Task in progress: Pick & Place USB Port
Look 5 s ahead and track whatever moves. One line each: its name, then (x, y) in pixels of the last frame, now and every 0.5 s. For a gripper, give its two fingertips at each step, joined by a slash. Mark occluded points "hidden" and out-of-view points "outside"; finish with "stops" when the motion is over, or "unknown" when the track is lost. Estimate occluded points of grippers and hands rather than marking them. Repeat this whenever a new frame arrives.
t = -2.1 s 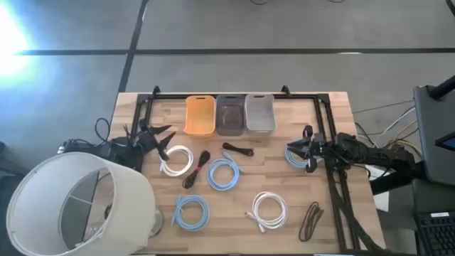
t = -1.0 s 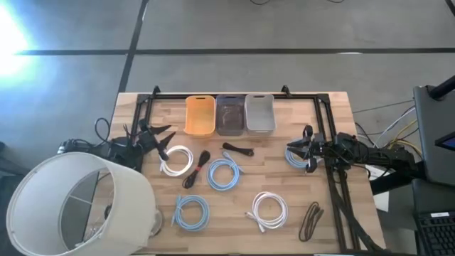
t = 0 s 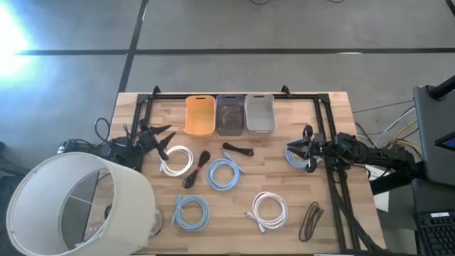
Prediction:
robot's left gripper: (172, 127)/(176, 133) (172, 127)/(176, 133) (172, 127)/(176, 133) (172, 127)/(176, 133) (172, 127)/(176, 133) (172, 127)/(176, 133) (172, 127)/(176, 133) (172, 127)/(175, 133) (176, 134)/(179, 141) (177, 137)/(178, 143) (181, 136)/(183, 146)

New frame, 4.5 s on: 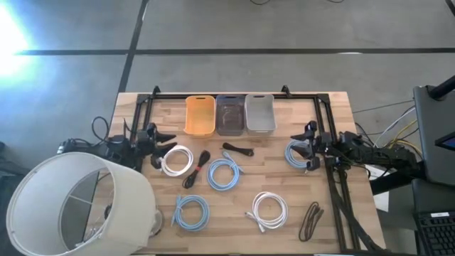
black cable with red tie: (196, 170) (196, 170) (196, 170) (196, 170) (196, 170) (196, 170) (196, 170) (195, 169) (197, 166) (203, 154) (209, 138)
robot's left gripper: (177, 137)/(178, 143) (181, 136)/(183, 146) (186, 137)/(188, 147) (192, 140)/(195, 150) (195, 147)/(199, 156) (199, 151)/(204, 158) (199, 154)/(205, 161) (202, 156)/(206, 161) (206, 157)/(207, 158) (218, 149)/(219, 150) (220, 126)/(221, 127)
robot's right gripper: (290, 146)/(290, 138) (287, 145)/(287, 137) (285, 140)/(286, 132) (273, 140)/(274, 132) (262, 142)/(263, 134) (258, 145)/(259, 137) (257, 145)/(258, 137) (257, 145)/(258, 137) (258, 149)/(259, 141) stops

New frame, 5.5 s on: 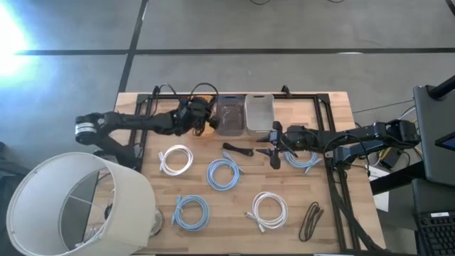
robot's left gripper: (210, 103)/(211, 104) (203, 95)/(204, 96) (205, 104)/(206, 105) (203, 108)/(204, 109) (202, 108)/(205, 109) (201, 105)/(206, 107) (208, 108)/(213, 113) (217, 126)/(220, 133) (218, 143)/(219, 150) stops
robot's right gripper: (255, 150)/(256, 142) (255, 149)/(256, 142) (255, 149)/(256, 142) (255, 149)/(256, 142) (255, 149)/(256, 142) (255, 149)/(256, 142) (255, 150)/(256, 142) (255, 150)/(256, 142) (252, 153)/(253, 146) (243, 156)/(244, 149) (244, 153)/(245, 146)

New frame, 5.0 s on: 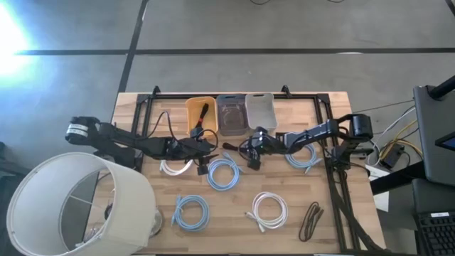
small black bundled cable: (238, 149) (238, 150) (238, 151) (235, 152) (227, 154) (225, 154) (224, 154) (224, 154) (223, 154) (220, 142) (216, 122)
robot's left gripper: (217, 147)/(218, 154) (217, 147)/(218, 153) (217, 147)/(218, 153) (217, 147)/(218, 153) (218, 148)/(218, 155) (215, 148)/(216, 155) (215, 149)/(216, 156) (216, 152)/(216, 154) (215, 152)/(215, 154) (214, 146)/(215, 148) (212, 122)/(214, 124)
robot's right gripper: (244, 153)/(245, 146) (245, 154)/(247, 148) (246, 153)/(247, 151) (241, 156)/(242, 154) (234, 157)/(234, 155) (231, 158)/(231, 156) (228, 158)/(228, 156) (228, 158)/(228, 156) (230, 157)/(231, 150) (245, 156)/(246, 148) (250, 156)/(252, 149)

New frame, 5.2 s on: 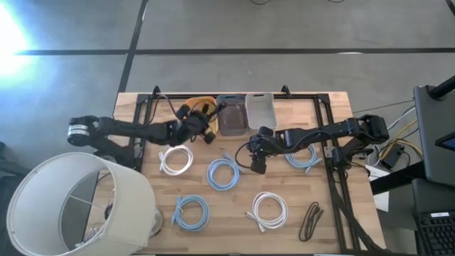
small black bundled cable: (214, 114) (205, 112) (201, 116) (201, 119) (202, 122) stops
robot's left gripper: (208, 114)/(210, 116) (200, 113)/(201, 114) (195, 118)/(197, 119) (195, 121)/(197, 122) (193, 119)/(197, 120) (196, 116)/(200, 118) stops
robot's right gripper: (250, 155)/(252, 149) (250, 155)/(252, 150) (250, 155)/(252, 150) (250, 155)/(251, 150) (250, 155)/(251, 150) (249, 154)/(251, 149) (254, 161)/(255, 156) (274, 180)/(274, 175) (294, 207)/(292, 202) (314, 222)/(311, 217) (313, 222)/(310, 217)

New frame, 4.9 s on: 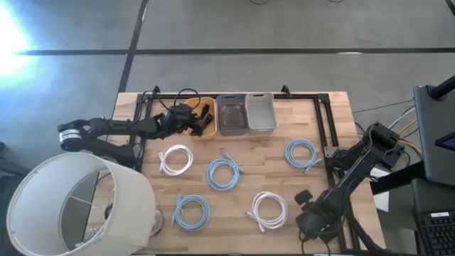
loosely looped dark cable: (311, 221) (311, 221) (308, 221) (301, 223) (289, 208) (270, 175) (252, 158) (241, 148) (240, 148) stops
robot's left gripper: (197, 113)/(201, 116) (197, 113)/(201, 116) (197, 113)/(201, 116) (197, 113)/(201, 116) (211, 120)/(213, 124) (220, 136)/(220, 141) (225, 137)/(226, 145) (235, 138)/(235, 149) (238, 137)/(238, 148) (238, 141)/(238, 145) (237, 145)/(237, 145)
robot's right gripper: (313, 223)/(310, 218) (312, 221)/(309, 216) (309, 221)/(306, 218) (306, 227)/(306, 227) (289, 208)/(289, 207) (267, 167)/(267, 167) (247, 148)/(247, 148) (239, 146)/(239, 146) (239, 147)/(239, 147) (239, 148)/(239, 146) (240, 147)/(241, 142)

